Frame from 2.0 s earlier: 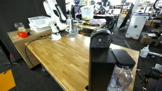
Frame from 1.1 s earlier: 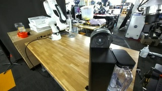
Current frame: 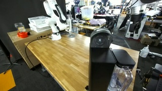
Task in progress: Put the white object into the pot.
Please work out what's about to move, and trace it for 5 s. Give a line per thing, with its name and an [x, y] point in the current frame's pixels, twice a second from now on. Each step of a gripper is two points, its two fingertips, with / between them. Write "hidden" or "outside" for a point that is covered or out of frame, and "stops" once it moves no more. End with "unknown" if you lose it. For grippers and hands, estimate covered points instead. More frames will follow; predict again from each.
black robot gripper: [129, 36]/[135, 36] [126, 38]/[131, 36] [126, 38]/[130, 36] [114, 37]/[118, 35] [109, 37]/[113, 36] [109, 38]/[113, 36] [105, 41]/[109, 40] [103, 45]/[107, 43] [103, 45]/[107, 43] [102, 48]/[106, 47] [101, 52]/[105, 51]

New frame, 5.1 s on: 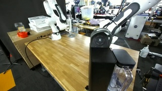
black robot gripper: [101, 52]/[105, 51] [100, 53]/[105, 52] [100, 53]/[104, 52] [100, 54]/[105, 53] [101, 54]/[105, 53] [99, 54]/[104, 53] [100, 55]/[103, 54] [100, 55]/[102, 55] [100, 54]/[102, 54] [100, 53]/[102, 52] [100, 49]/[102, 48]

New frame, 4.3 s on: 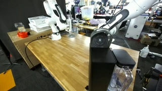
black robot gripper: [99, 54]/[102, 53] [100, 50]/[102, 49] [101, 46]/[103, 46] [100, 45]/[102, 45] [99, 46]/[101, 46] [98, 47]/[101, 46] [98, 47]/[101, 46] [98, 46]/[102, 44] [102, 40]/[106, 39] [108, 39]/[113, 38] [110, 38]/[115, 37]

